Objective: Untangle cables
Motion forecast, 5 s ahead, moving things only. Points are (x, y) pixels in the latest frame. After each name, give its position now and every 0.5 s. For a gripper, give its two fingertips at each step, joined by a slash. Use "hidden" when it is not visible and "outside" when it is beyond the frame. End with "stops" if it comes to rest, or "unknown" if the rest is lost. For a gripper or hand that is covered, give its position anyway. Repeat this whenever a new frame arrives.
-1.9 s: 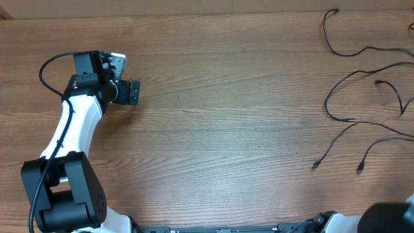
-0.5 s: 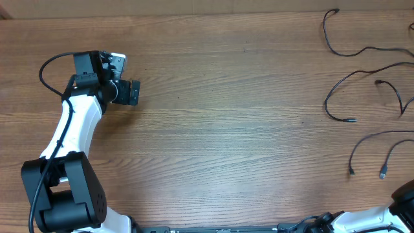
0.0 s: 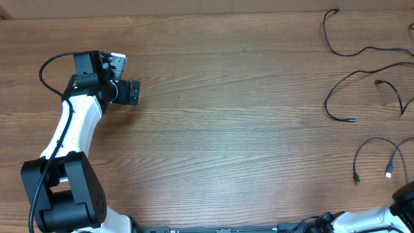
robot's left gripper: (108, 84)/(138, 89) (108, 84)/(138, 89) (108, 84)/(138, 89) (108, 84)/(138, 89) (108, 84)/(138, 89) (108, 84)/(138, 89) (108, 84)/(138, 89) (110, 87)/(139, 92) (121, 76)/(152, 86) (129, 58)/(165, 74) (133, 81)/(172, 101)
robot's right gripper: outside outside (409, 60)/outside (310, 55)/(339, 66) (267, 65)/(299, 67) stops

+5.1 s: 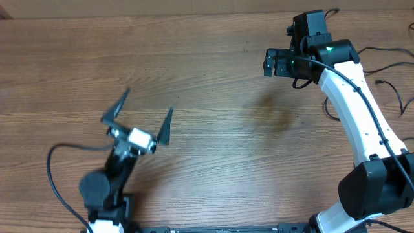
robot's left gripper: (133, 93)/(172, 112) (129, 123)/(167, 137) (131, 132)/(165, 144) (129, 133)/(163, 143) (129, 133)/(163, 142) (128, 133)/(162, 142) (111, 136)/(146, 136) stops

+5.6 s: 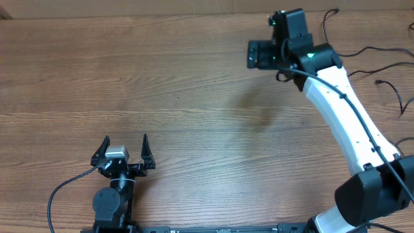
robot's right gripper: (249, 50)/(283, 50) (254, 52)/(288, 54) (289, 88)/(319, 93) (309, 113)/(338, 117) (305, 127)/(332, 133) (309, 126)/(338, 131) (306, 128)/(339, 130) stops

